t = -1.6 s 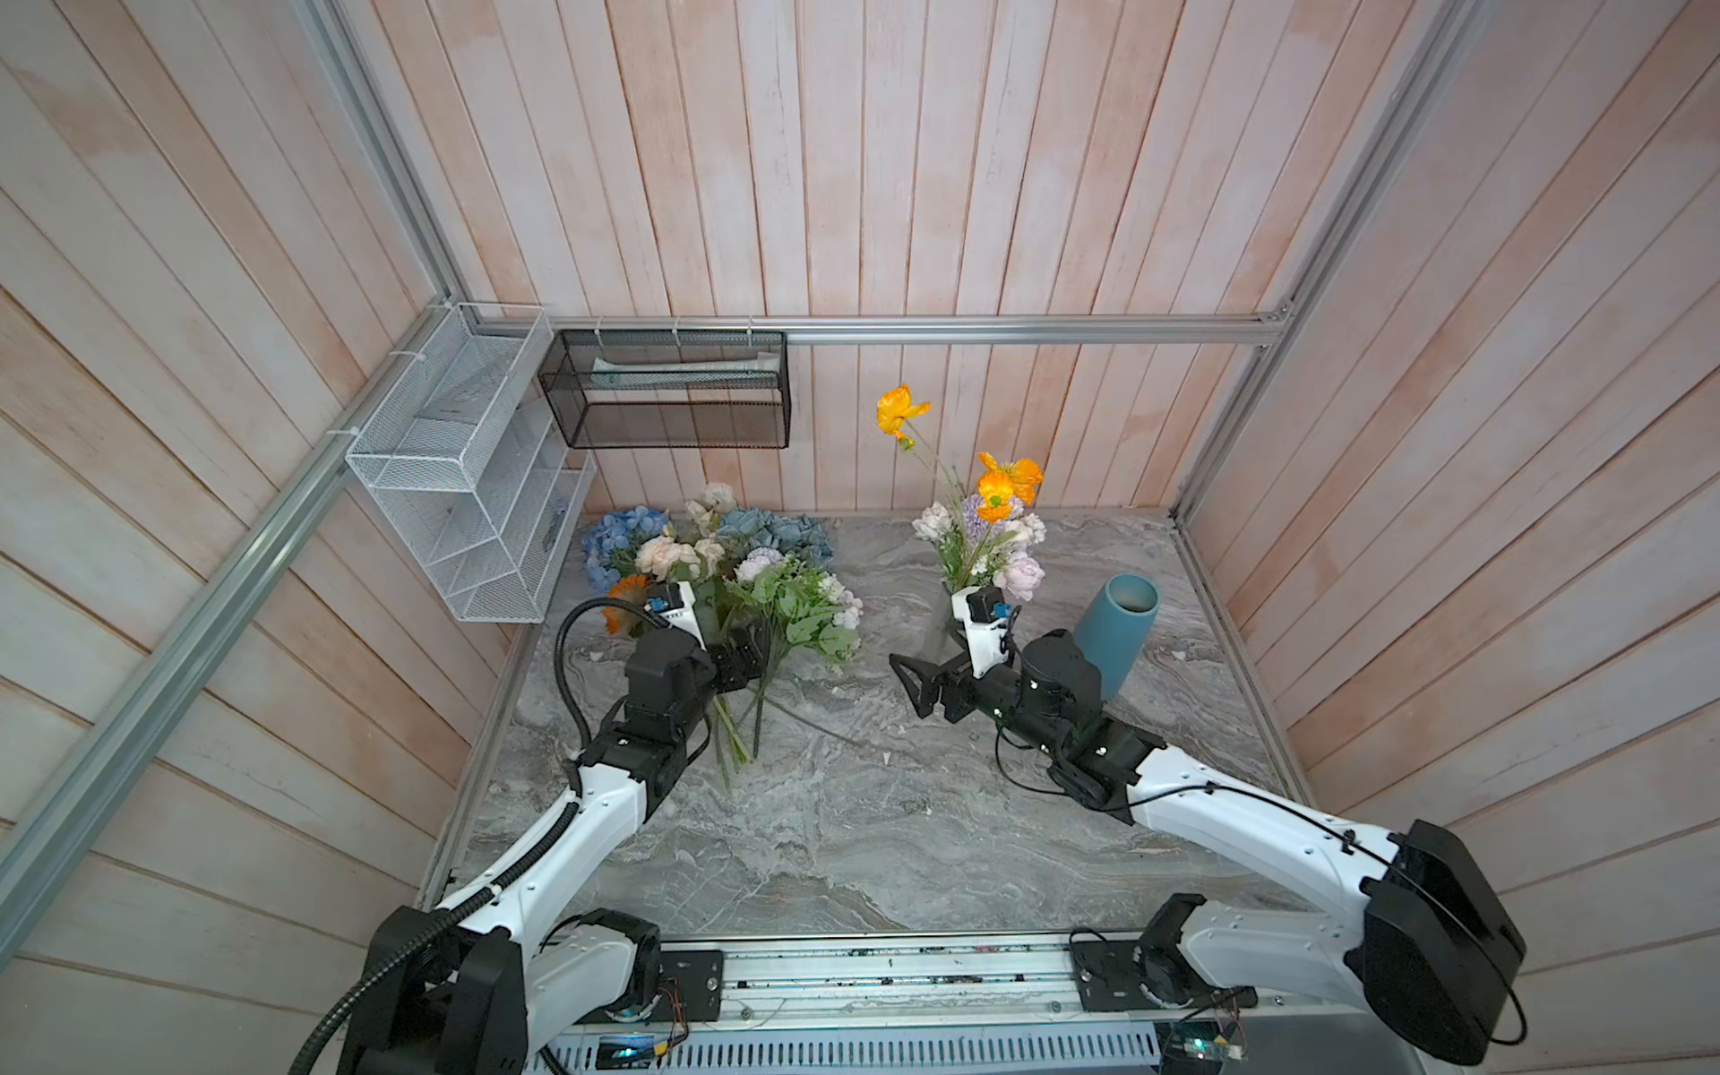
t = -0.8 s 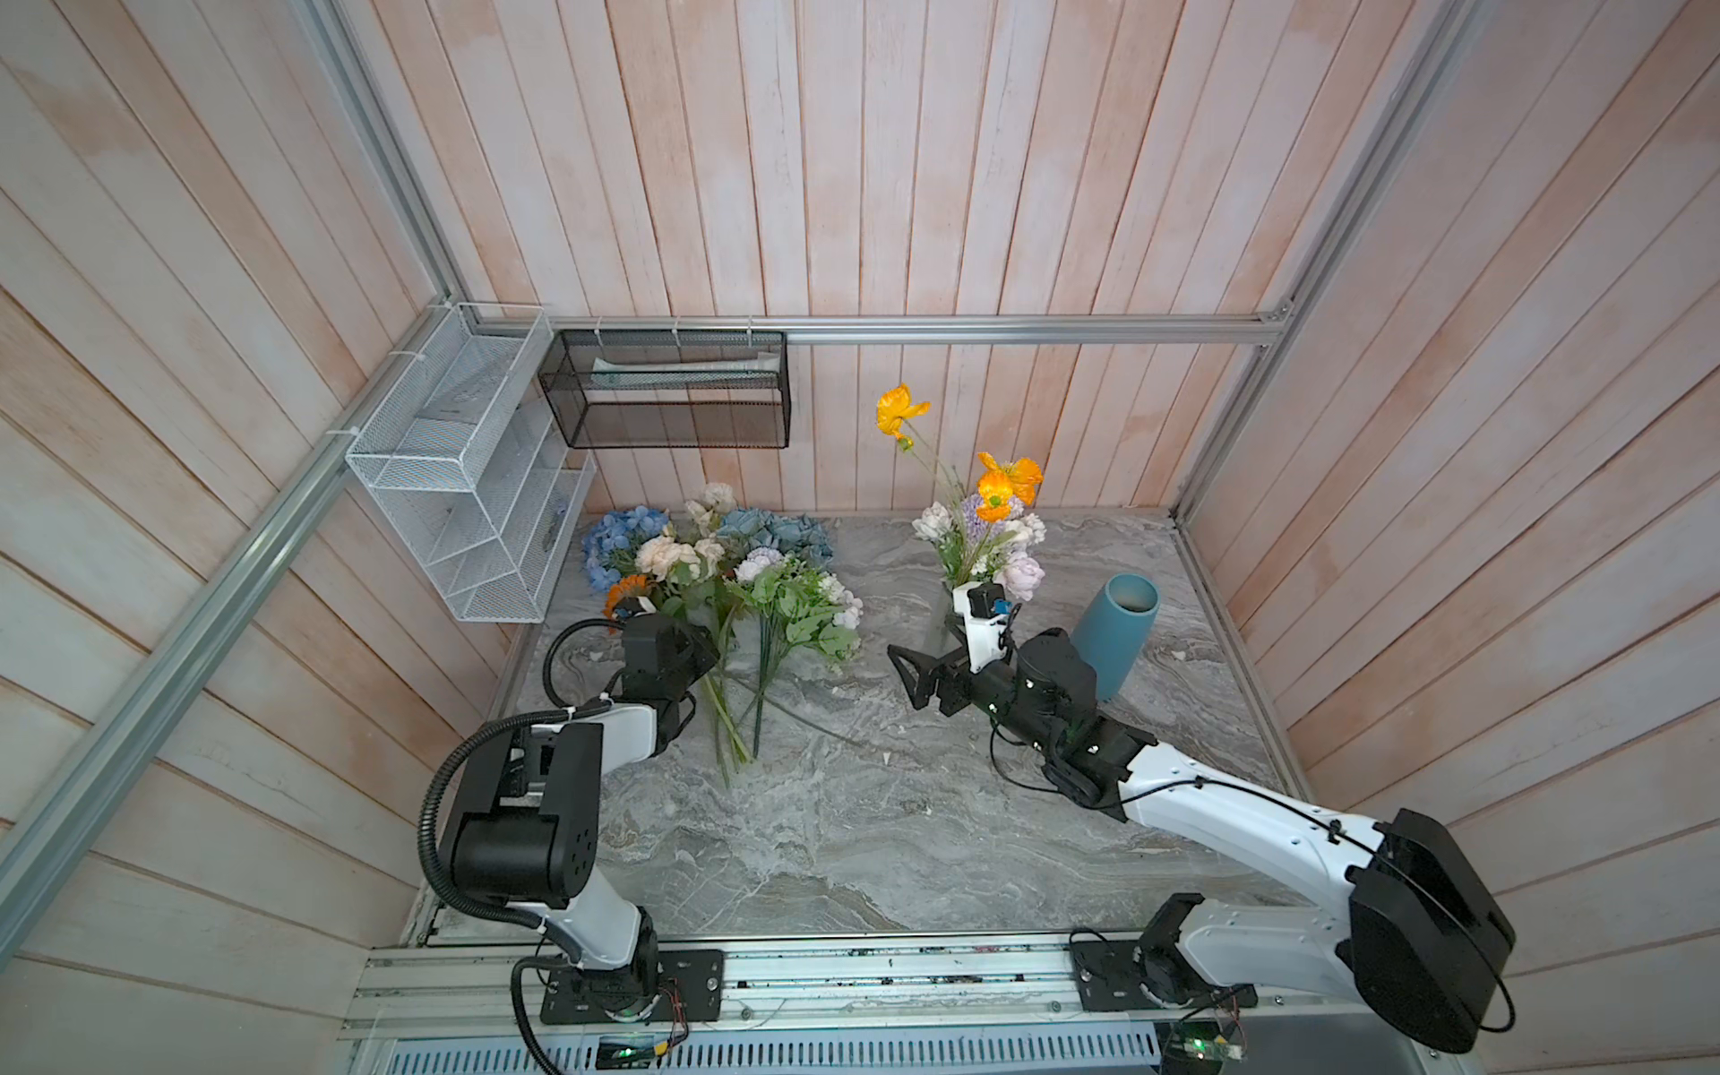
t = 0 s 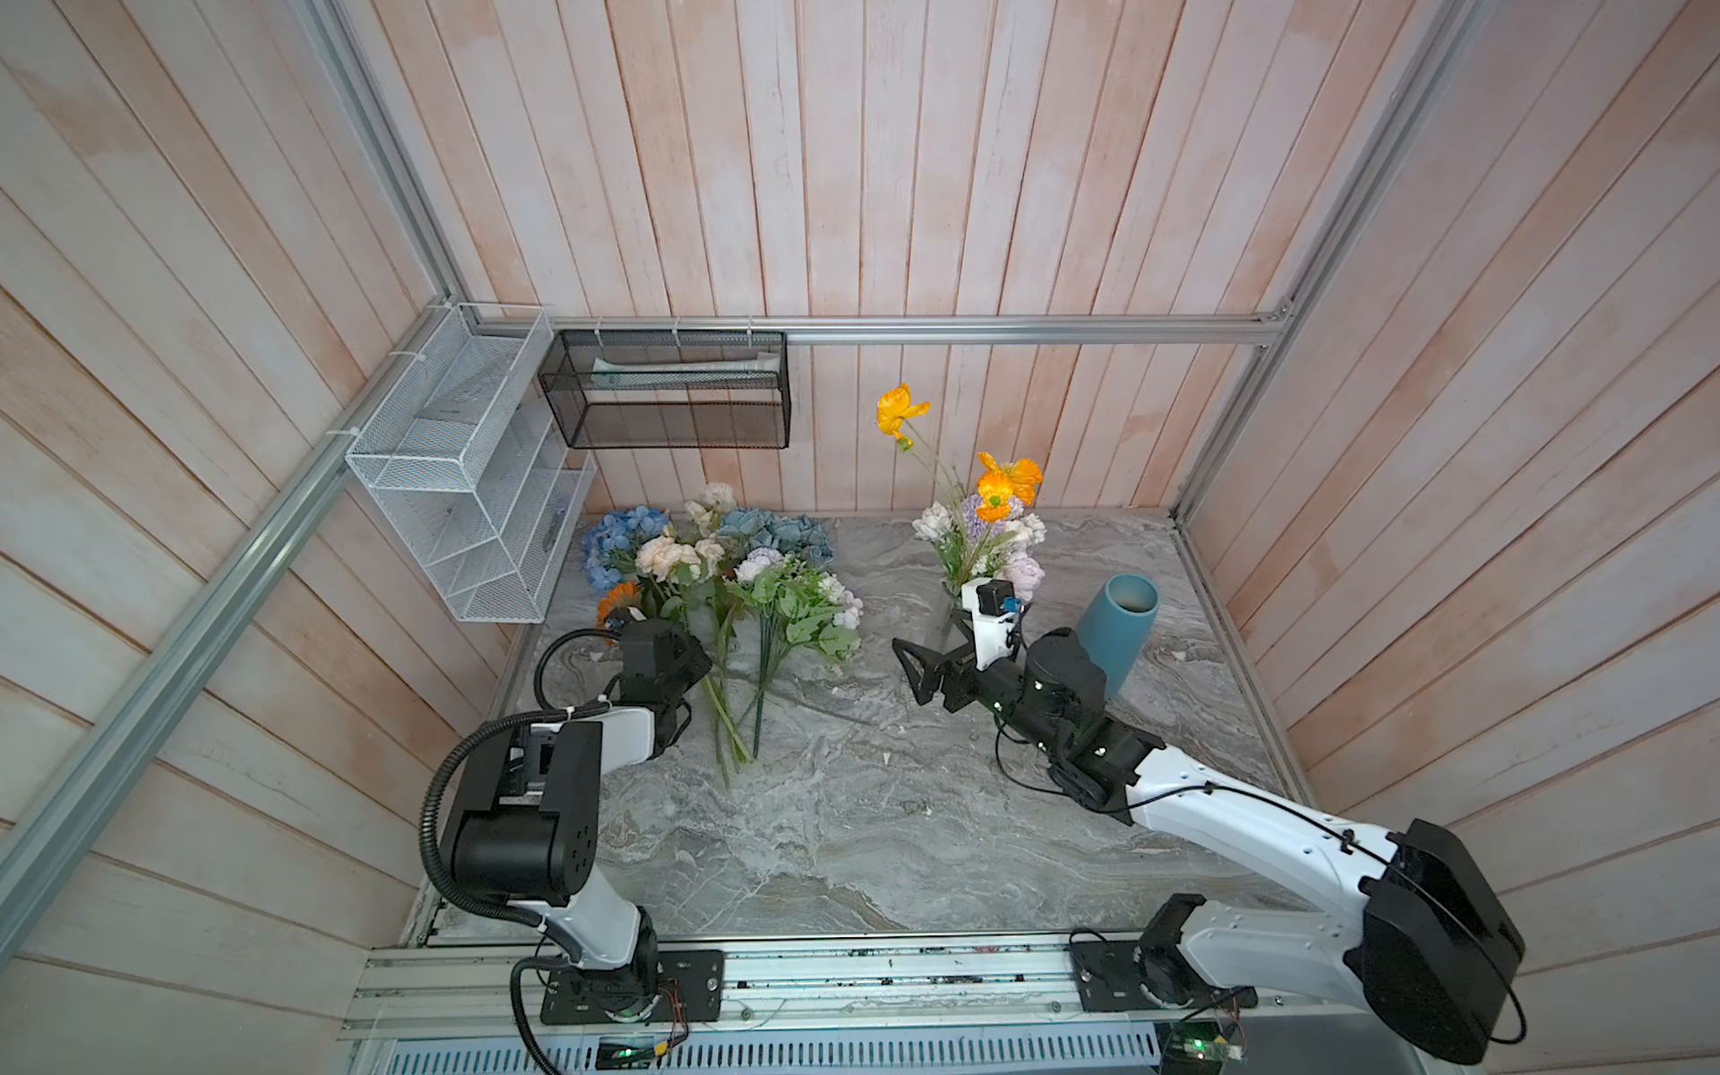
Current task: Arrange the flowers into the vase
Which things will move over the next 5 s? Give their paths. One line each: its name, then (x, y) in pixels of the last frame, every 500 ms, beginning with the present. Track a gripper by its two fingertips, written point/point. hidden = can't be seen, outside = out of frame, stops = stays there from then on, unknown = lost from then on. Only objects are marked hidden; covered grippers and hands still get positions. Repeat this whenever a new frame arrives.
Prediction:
orange sunflower: (704, 648) (704, 648) (703, 648) (693, 646) (687, 651) (711, 628) (723, 619) (730, 615) (738, 615) (764, 594) (846, 513)
robot's left gripper: (676, 659)/(697, 641) (672, 665)/(694, 645) (685, 645)/(693, 637) (678, 640)/(678, 639) (673, 651)/(674, 650) (706, 623)/(707, 623) (725, 613)/(726, 613) (736, 615)/(736, 614) (737, 618)/(744, 616) (697, 607)/(748, 595) (702, 596)/(750, 584)
robot's right gripper: (895, 642)/(950, 615) (892, 643)/(947, 615) (893, 642)/(948, 614) (892, 643)/(947, 614) (862, 665)/(913, 629) (783, 689)/(822, 648) (740, 684)/(773, 650) (740, 683)/(759, 666) (749, 673)/(751, 672) (768, 656)/(770, 655) (835, 586)/(838, 584)

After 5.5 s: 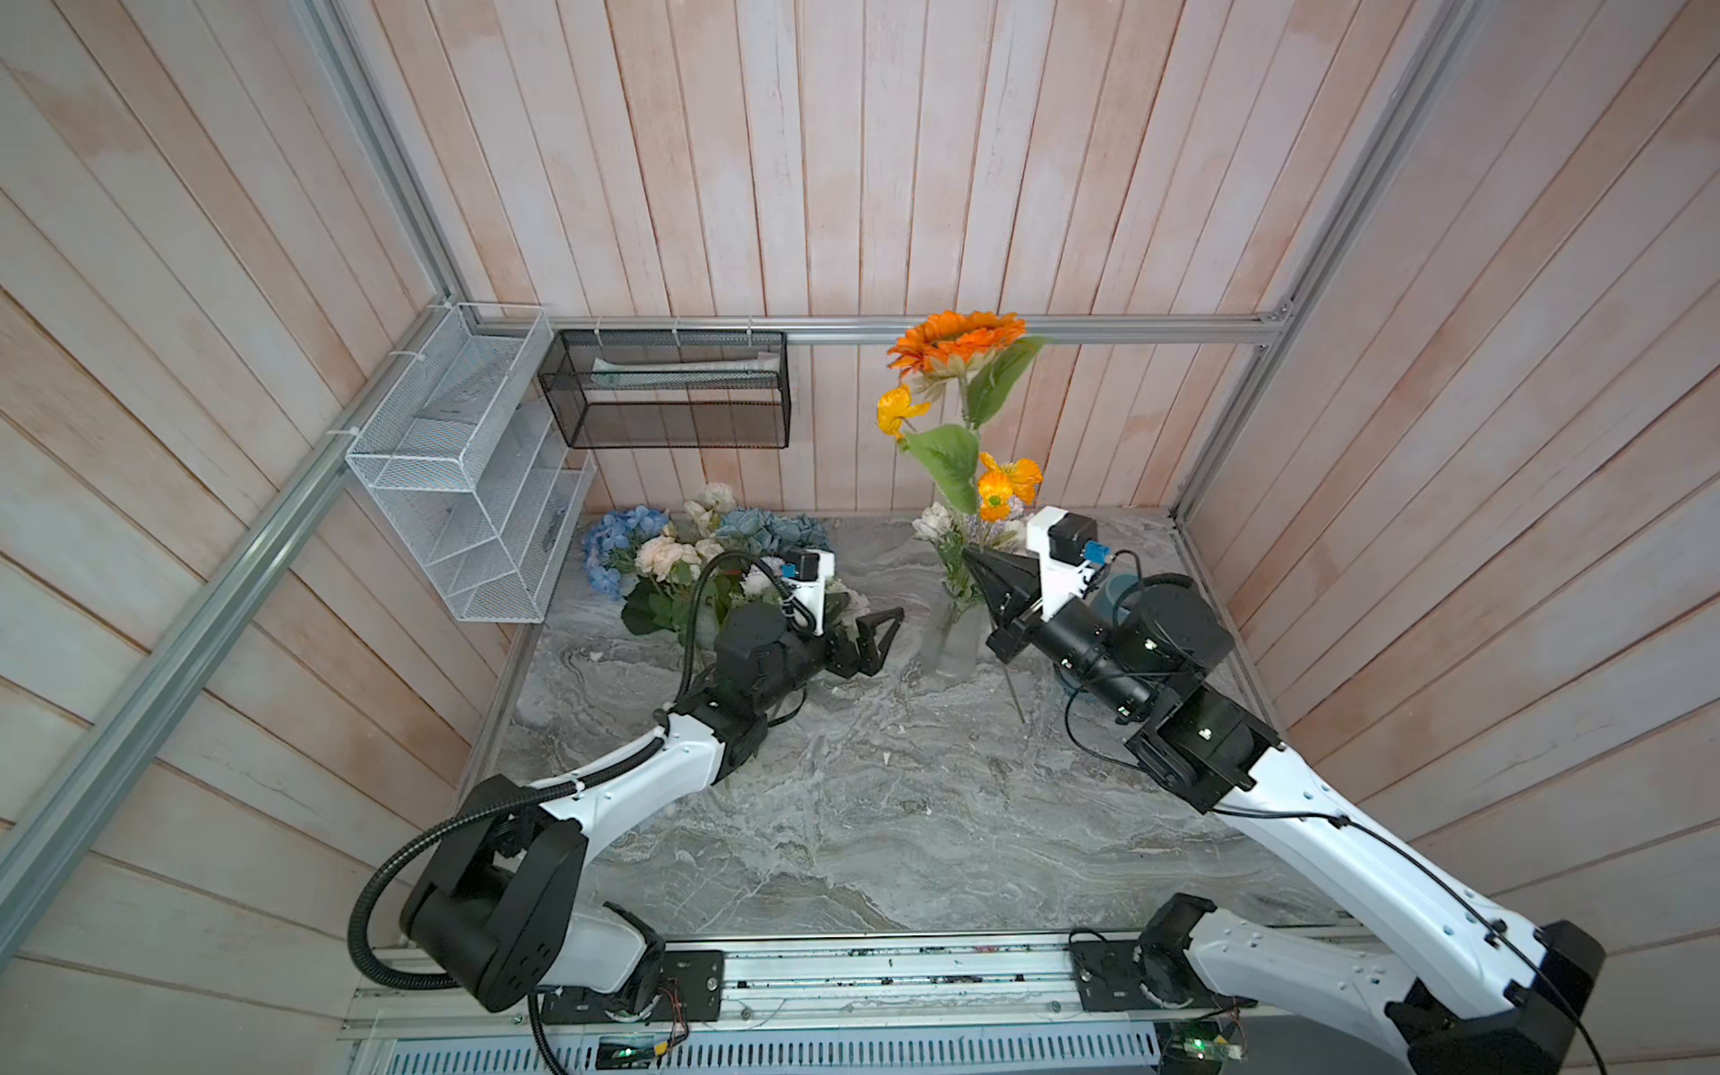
orange sunflower: (970, 473) (1129, 489) (1137, 481) (1141, 468) (1162, 433) (1151, 422) (1131, 422) (1123, 427) (1126, 427) (1090, 445) (1057, 492)
lilac and pink flower sprig: (981, 564) (981, 564) (992, 559) (987, 546) (981, 533) stops
robot's left gripper: (851, 597)/(902, 614) (939, 573)/(988, 606) (961, 545)/(1006, 576) (959, 536)/(995, 559) (947, 522)/(986, 541) (947, 519)/(986, 536) stops
robot's right gripper: (965, 552)/(968, 550) (1087, 554)/(1090, 554) (1097, 543)/(1100, 543) (1093, 534)/(1096, 534) (1085, 497)/(1088, 496) (1067, 476)/(1070, 475) (1040, 478)/(1043, 476) (1033, 476)/(1036, 474) (1034, 471)/(1037, 469) (1016, 489)/(1018, 487) (1005, 538)/(1008, 536)

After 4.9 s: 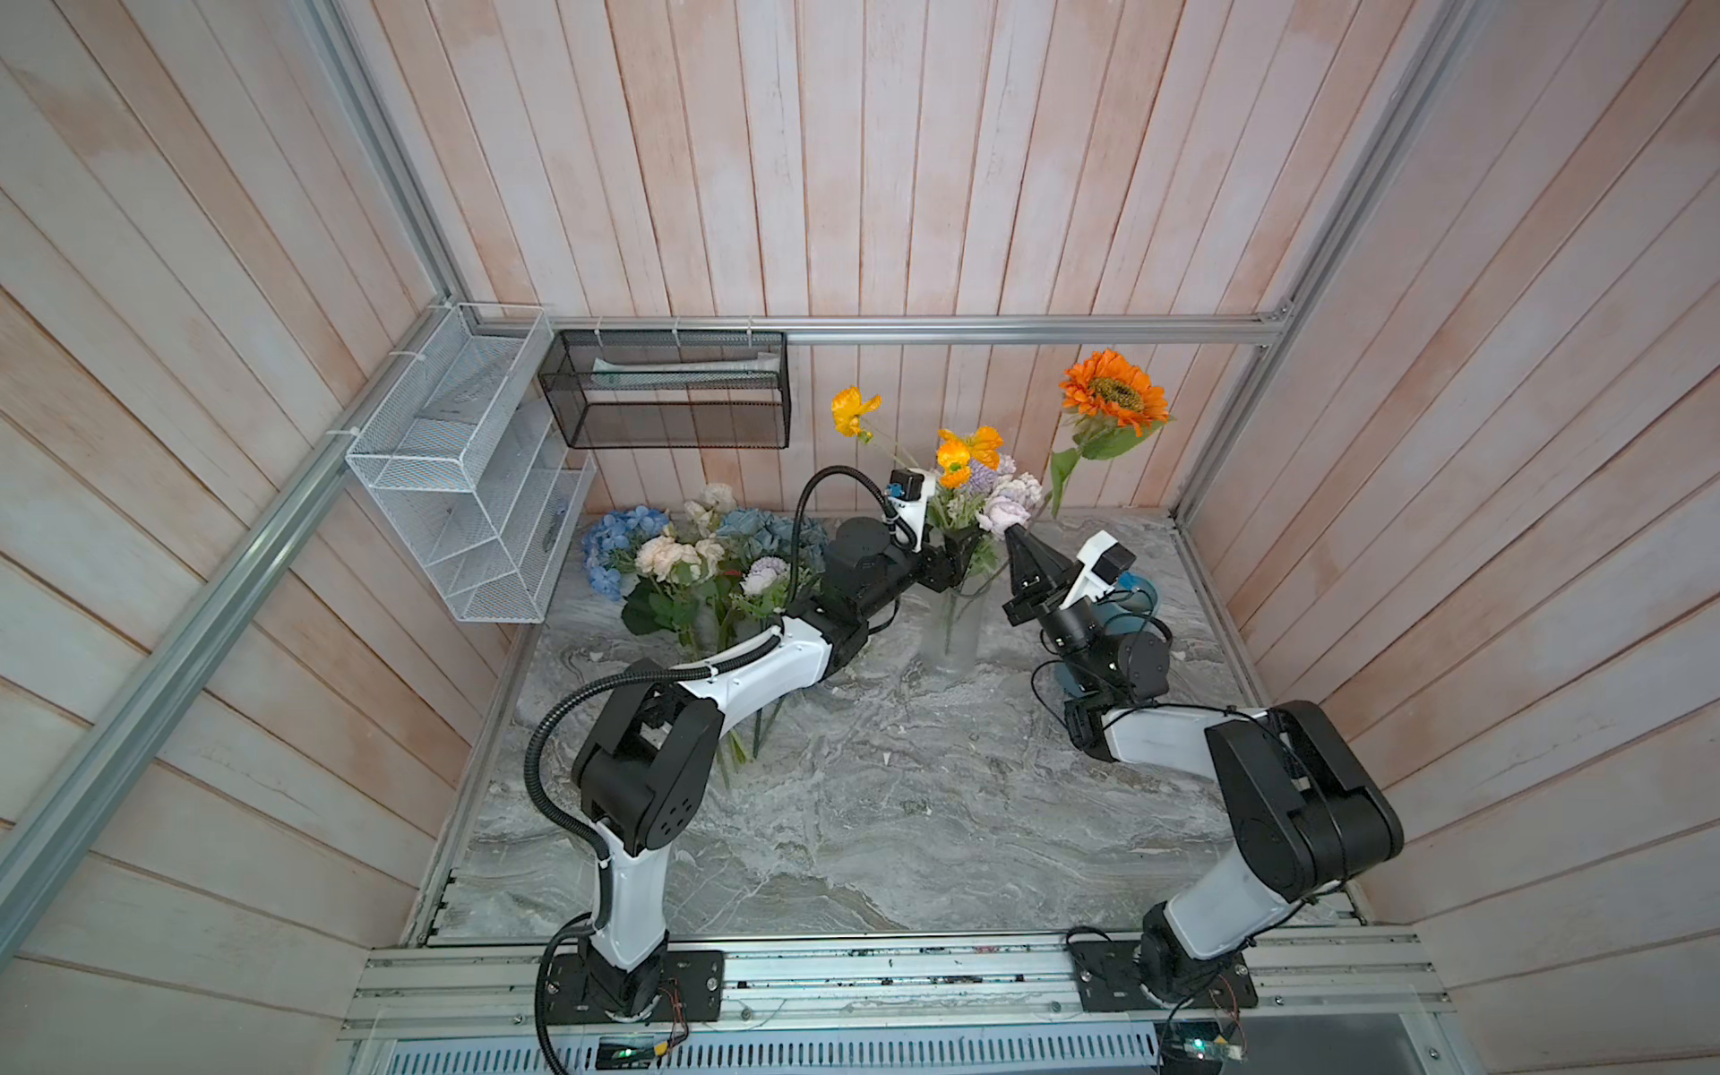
orange sunflower: (1062, 484) (1037, 527) (1055, 558) (1060, 572) stops
yellow poppy stem: (930, 497) (900, 519) stops
lilac and pink flower sprig: (986, 527) (1005, 543) (1007, 552) stops
robot's left gripper: (943, 512)/(982, 528) (943, 512)/(982, 528) (942, 518)/(981, 534) (937, 533)/(984, 555) (920, 575)/(969, 605) (822, 600)/(878, 615) (697, 650)/(746, 636) (672, 687)/(704, 669) (692, 681)/(709, 673) (704, 682)/(706, 681) (712, 674)/(713, 673)
robot's right gripper: (1008, 530)/(1011, 528) (993, 555)/(1004, 549) (1000, 559)/(1030, 542) (990, 601)/(1039, 582) (989, 642)/(1039, 633) (947, 704)/(997, 685) (897, 690)/(944, 669) (862, 662)/(918, 636) stops

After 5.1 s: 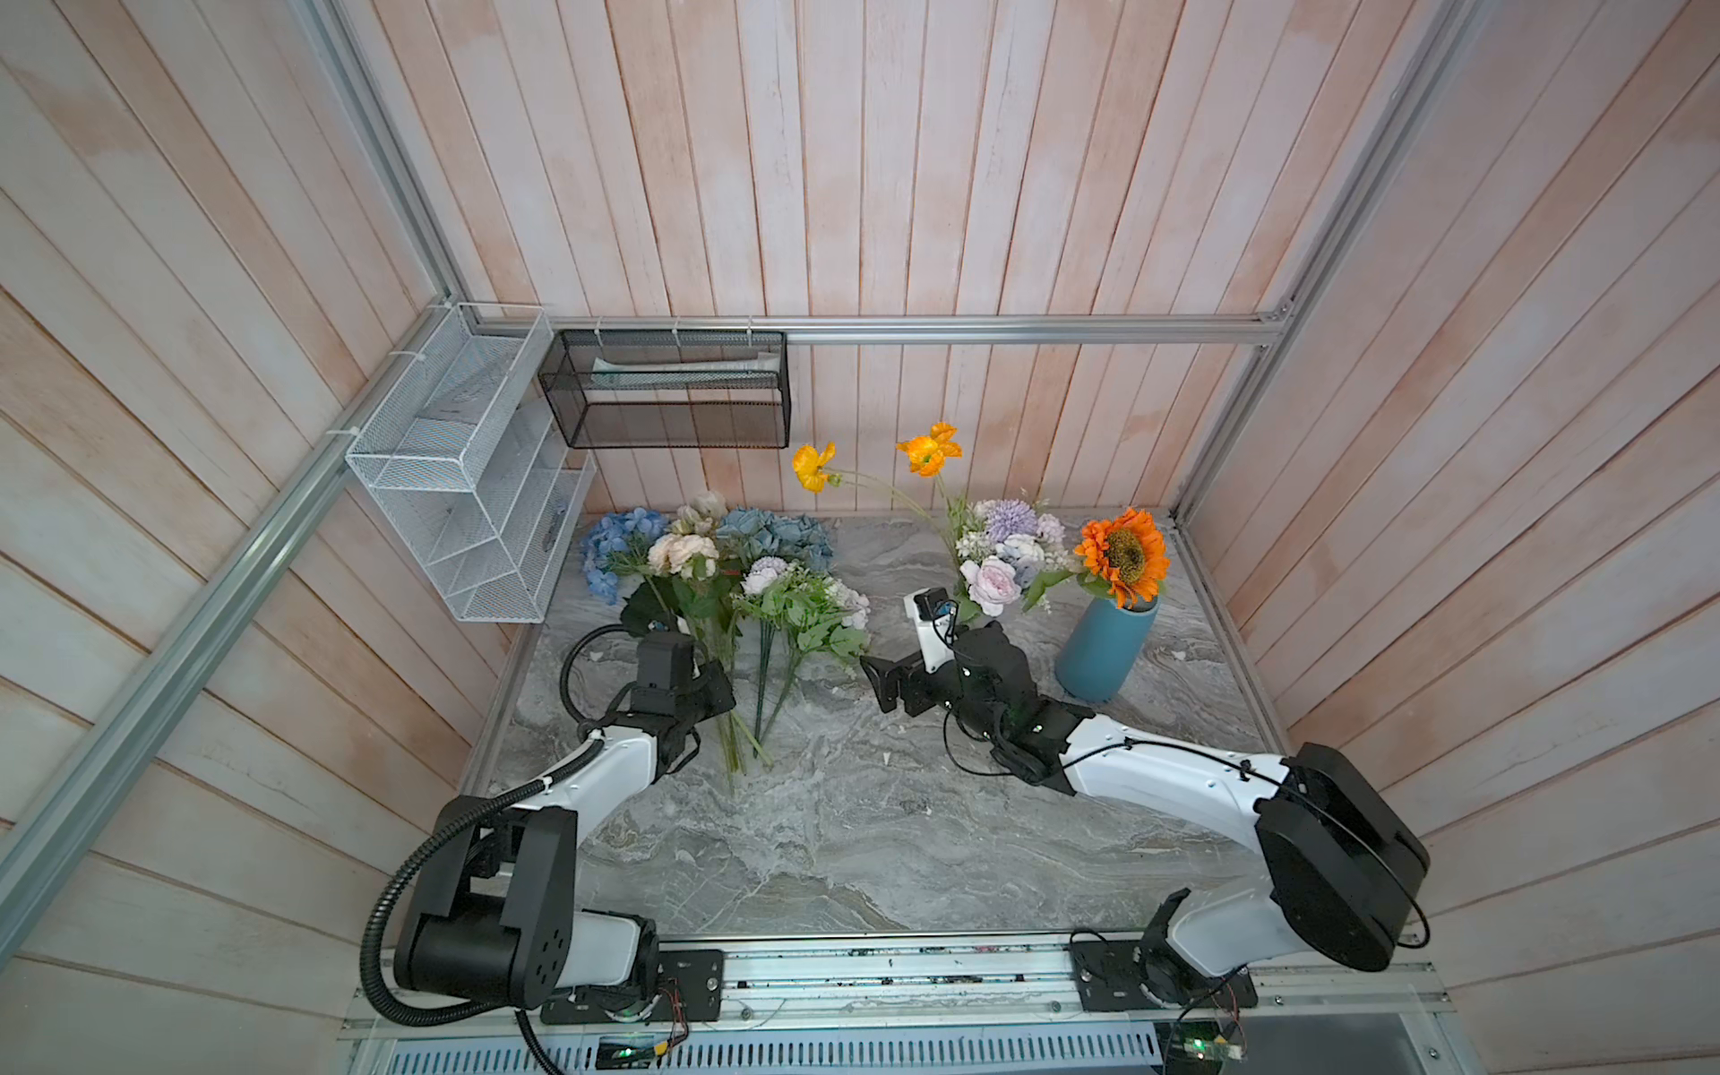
cream rose stem: (704, 626) (711, 616) (716, 579) (790, 525) (856, 496) (863, 505) (932, 516) (1021, 520) (1069, 504) (1075, 490) (1063, 480)
robot's left gripper: (717, 681)/(719, 680) (731, 699)/(732, 699) (735, 656)/(736, 656) (796, 608)/(797, 609) (847, 614)/(849, 615) (850, 616)/(859, 624) (809, 590)/(872, 626) (902, 616)/(954, 656) (950, 556)/(999, 599) (957, 520)/(994, 555) (958, 513)/(994, 547)
robot's right gripper: (862, 659)/(918, 632) (860, 660)/(916, 632) (850, 658)/(903, 626) (823, 620)/(863, 573) (818, 598)/(844, 554) (829, 576)/(832, 572) (881, 595)/(884, 590) (999, 594)/(1003, 591) (1017, 569)/(1022, 566) (1025, 543)/(1031, 539) (997, 519)/(1003, 516)

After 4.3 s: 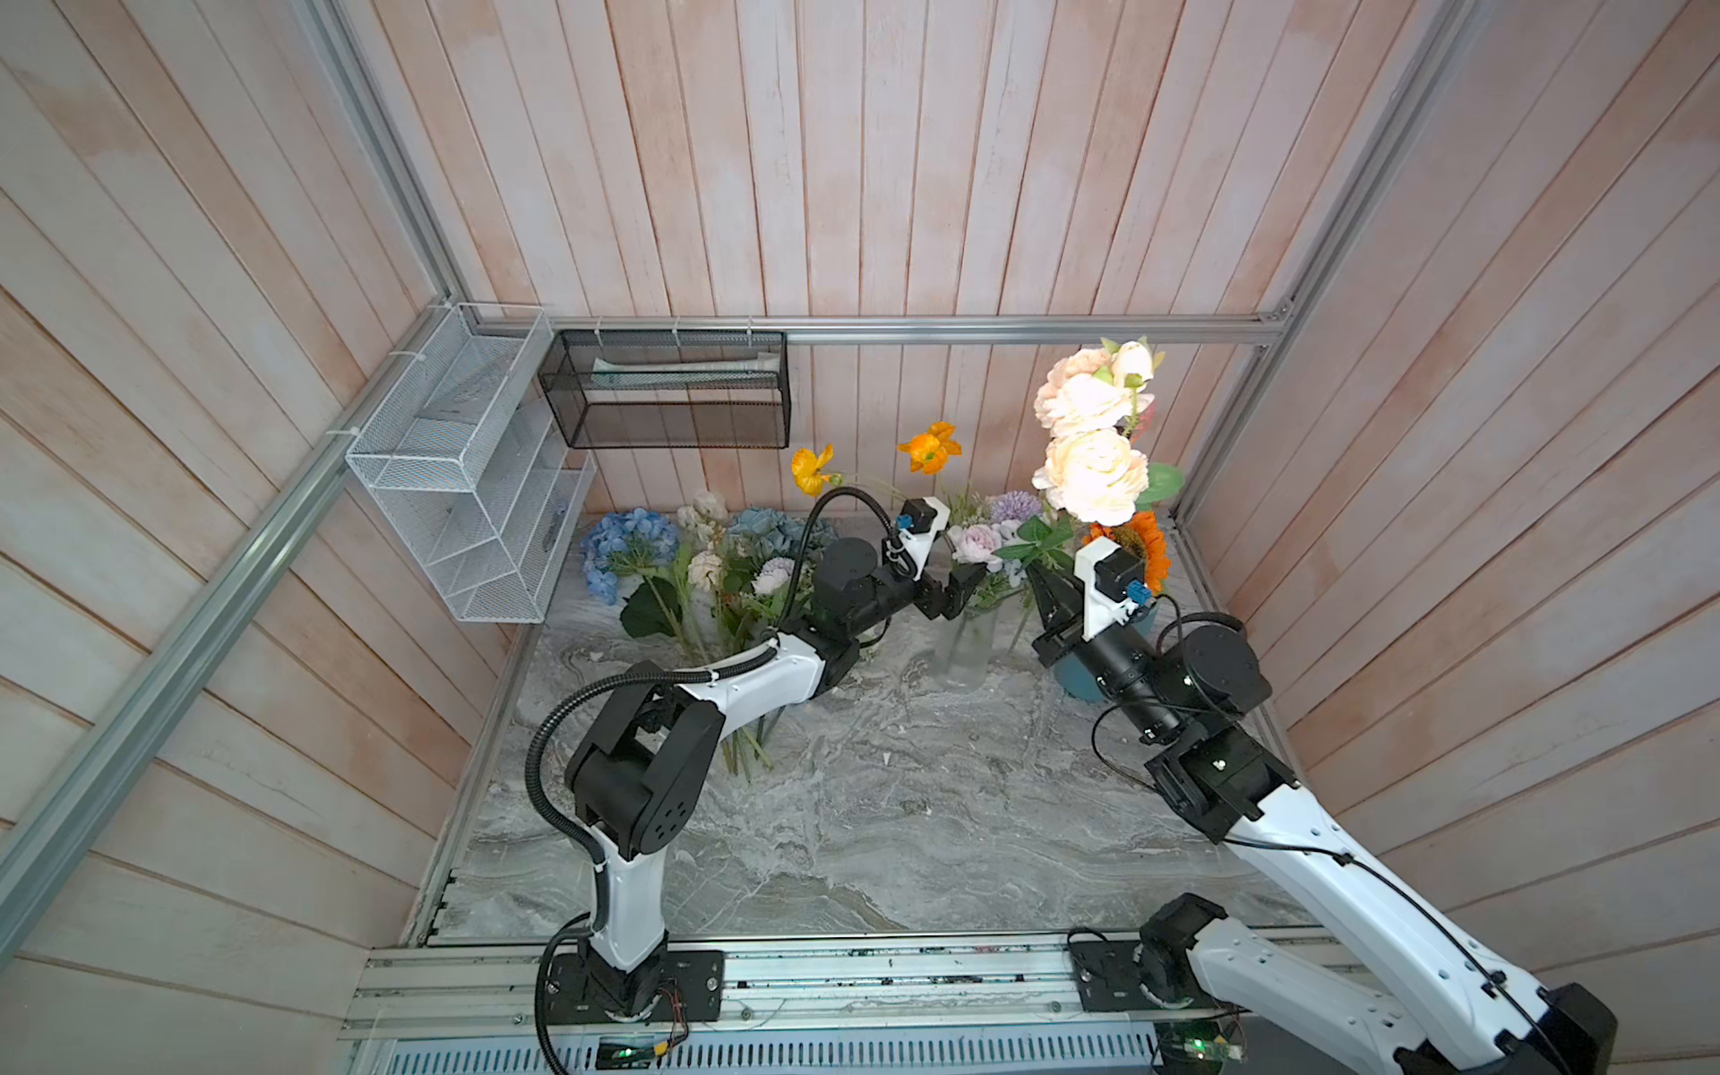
cream rose stem: (1080, 494) (1068, 484) (1056, 474) (1043, 473) (1034, 480) (1031, 489) (1031, 505) (1028, 515) (1028, 520) (1029, 534) (1028, 549)
robot's right gripper: (1023, 554)/(1028, 551) (1005, 531)/(1010, 527) (993, 506)/(998, 503) (992, 498)/(997, 494) (989, 514)/(994, 511) (987, 534)/(992, 531) (983, 538)/(1007, 529) (987, 533)/(1016, 521) (981, 543)/(1004, 535) (991, 535)/(1040, 517) (991, 540)/(1013, 533)

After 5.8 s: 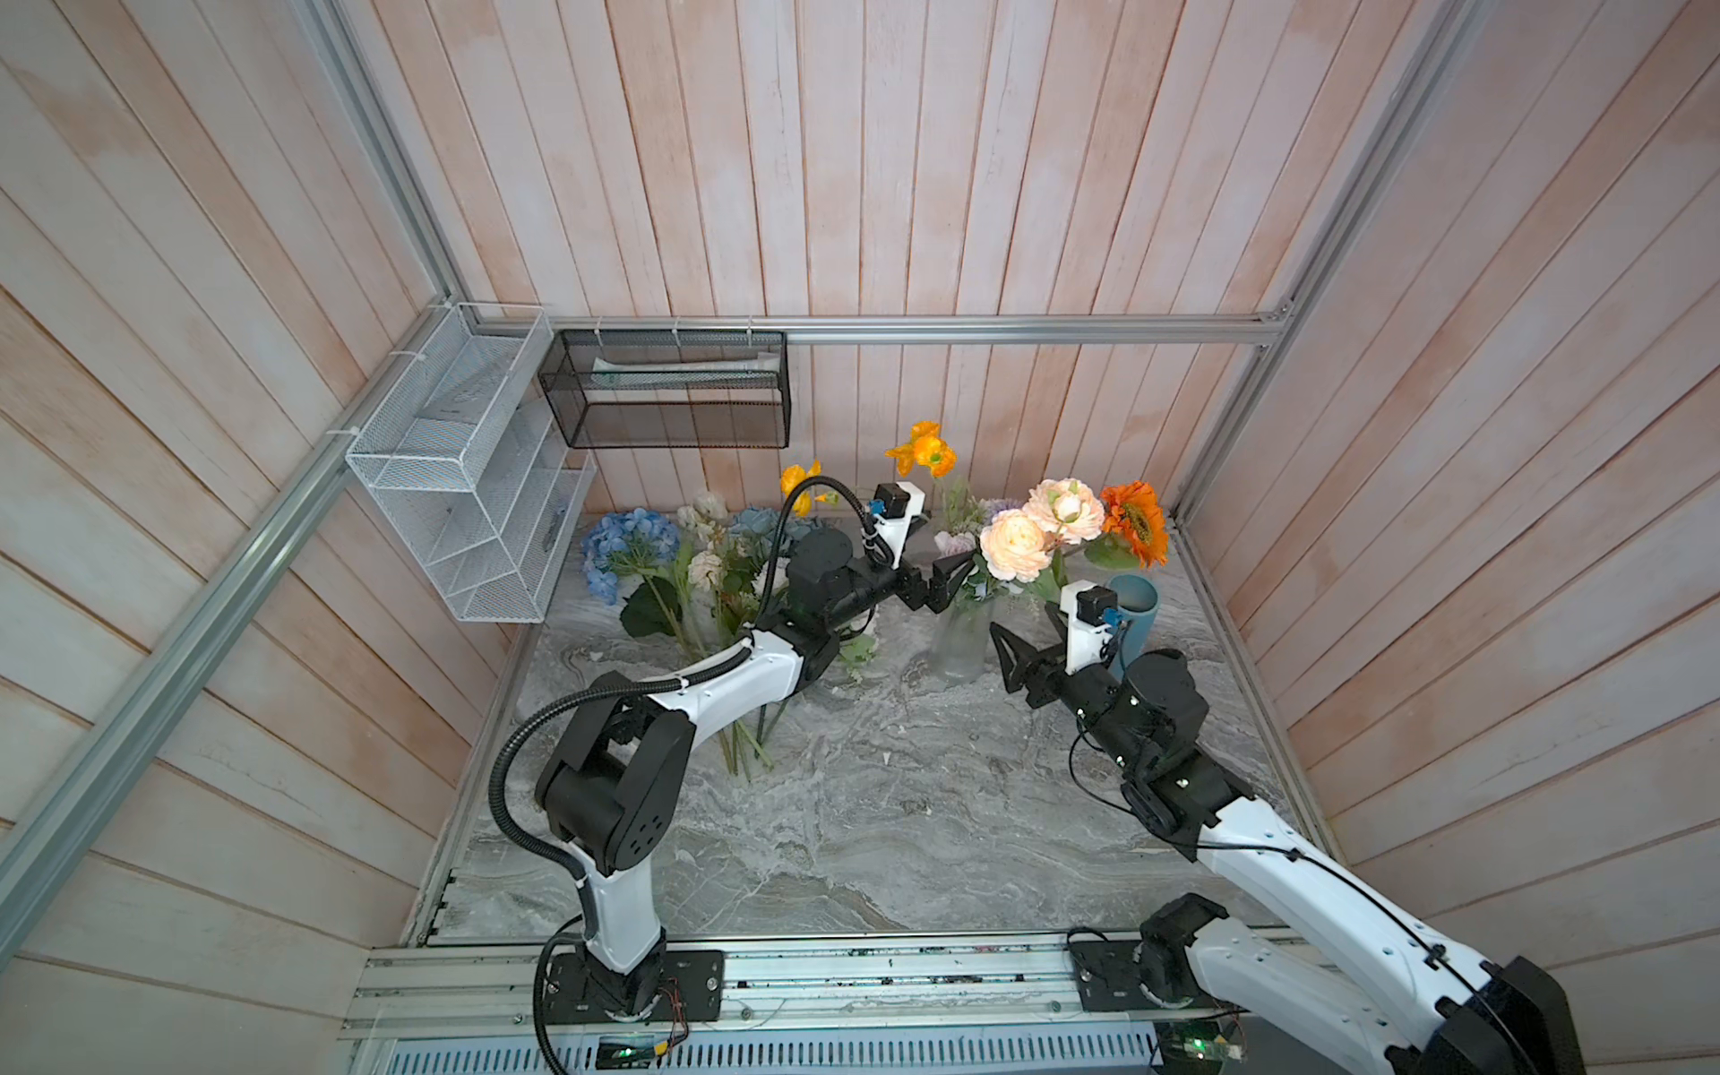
orange sunflower: (1064, 559) (1064, 563) (1064, 565) (1062, 556) (1062, 547) (1058, 522) (1054, 492) stops
cream rose stem: (1024, 564) (1024, 564) (1024, 564) (1022, 560) (1017, 540) (1012, 509) (1006, 477) stops
clear glass vase: (965, 637) (965, 637) (965, 636) (967, 632) (967, 614) (969, 590) (970, 564) stops
yellow poppy stem: (892, 524) (892, 524) (892, 524) (892, 524) (897, 507) (902, 480) (907, 452) stops
lilac and pink flower sprig: (981, 564) (981, 566) (981, 567) (981, 565) (979, 551) (978, 527) (978, 500) stops
robot's left gripper: (933, 515)/(980, 554) (882, 580)/(934, 608) (802, 622)/(854, 617) (797, 623)/(849, 618) (788, 629)/(841, 624) (780, 629)/(833, 625) (717, 629)/(775, 618) (706, 643)/(761, 628) (758, 627)/(810, 622) (833, 622)/(882, 627) (836, 624)/(886, 631)
robot's right gripper: (993, 625)/(1045, 606) (987, 684)/(1036, 670) (960, 653)/(1012, 637) (949, 615)/(1006, 605) (946, 580)/(1002, 576) (943, 544)/(998, 543) (945, 516)/(996, 514) (950, 535)/(1009, 531) (983, 595)/(1046, 594) (1072, 638)/(1142, 656) (1097, 618)/(1169, 635)

